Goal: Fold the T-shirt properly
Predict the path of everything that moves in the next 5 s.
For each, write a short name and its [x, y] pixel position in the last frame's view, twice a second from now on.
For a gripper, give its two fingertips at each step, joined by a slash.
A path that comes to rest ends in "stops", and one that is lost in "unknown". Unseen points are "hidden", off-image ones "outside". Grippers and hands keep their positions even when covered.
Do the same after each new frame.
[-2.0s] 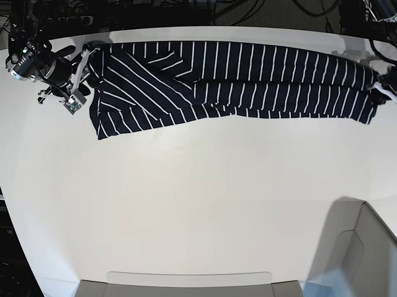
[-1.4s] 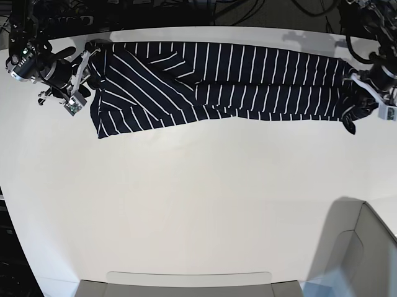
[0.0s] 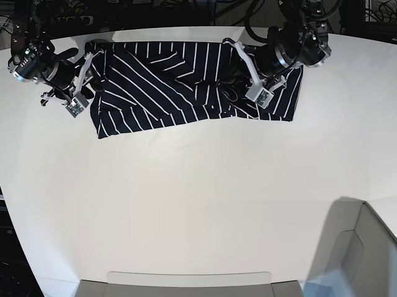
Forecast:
navy T-shirt with white stripes: [194, 84] [194, 84] [194, 84] [194, 84] [194, 84] [194, 84] [194, 84] [195, 83] [211, 82] [221, 80] [230, 77]
left gripper: [102, 82]/[100, 87] [112, 80]/[109, 85] [113, 80]/[110, 85] [113, 82]/[110, 87] [105, 87]/[103, 92] [101, 84]/[100, 89] [98, 82]/[96, 86] [117, 87]/[115, 91] [138, 86]/[137, 91] [155, 87]/[153, 92] [169, 88]/[168, 93]
right gripper: [223, 79]/[225, 84] [205, 71]/[208, 76] [279, 93]/[283, 98] [236, 73]/[239, 79] [217, 69]/[220, 75] [221, 75]/[224, 81] [225, 81]/[228, 86] [226, 82]/[228, 87] [225, 82]/[228, 87] [220, 78]/[223, 83] [214, 74]/[217, 79]

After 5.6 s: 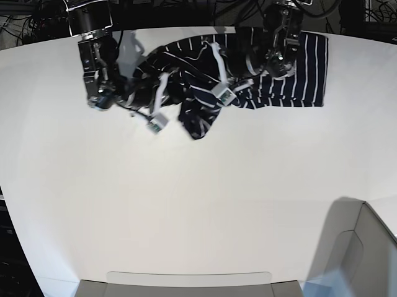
navy T-shirt with white stripes: [239, 74] [171, 99] [156, 108] [175, 105] [187, 104] [199, 102] [212, 99] [220, 94] stops
left gripper: [187, 90]/[185, 95] [97, 122]/[95, 126] [81, 142]/[78, 146] [164, 137]/[160, 140] [219, 121]/[216, 125] [241, 111]/[238, 115] [257, 102]/[254, 106] [253, 90]/[247, 101] [203, 140]/[194, 155] [165, 130]/[155, 145] [164, 119]/[156, 131]
right gripper: [207, 69]/[210, 74] [207, 81]/[210, 86] [250, 86]/[254, 90] [292, 85]/[298, 88] [301, 84]/[307, 87] [300, 84]/[306, 86] [299, 83]/[305, 85] [299, 82]/[304, 84] [298, 80]/[304, 83] [263, 99]/[268, 103] [269, 108]/[275, 111]

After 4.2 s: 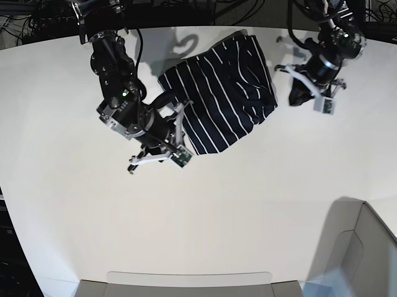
navy T-shirt with white stripes: [220, 94] [220, 94] [223, 94] [237, 111] [251, 128] [262, 142] [265, 141] [303, 138] [330, 132] stops
left gripper: [171, 141]/[161, 157] [160, 123]/[151, 136] [166, 116]/[159, 127] [165, 115]/[158, 125] [164, 113]/[157, 123] [156, 112]/[148, 121] [123, 112]/[117, 120] [125, 112]/[118, 119] [129, 124]/[121, 131] [144, 92]/[138, 96] outside
right gripper: [290, 102]/[295, 105] [244, 97]/[249, 101] [286, 116]/[292, 118] [287, 115]/[292, 117] [288, 114]/[293, 116] [280, 119]/[285, 122] [248, 141]/[253, 146] [287, 136]/[292, 140] [314, 153]/[319, 156] [324, 108]/[331, 110] outside

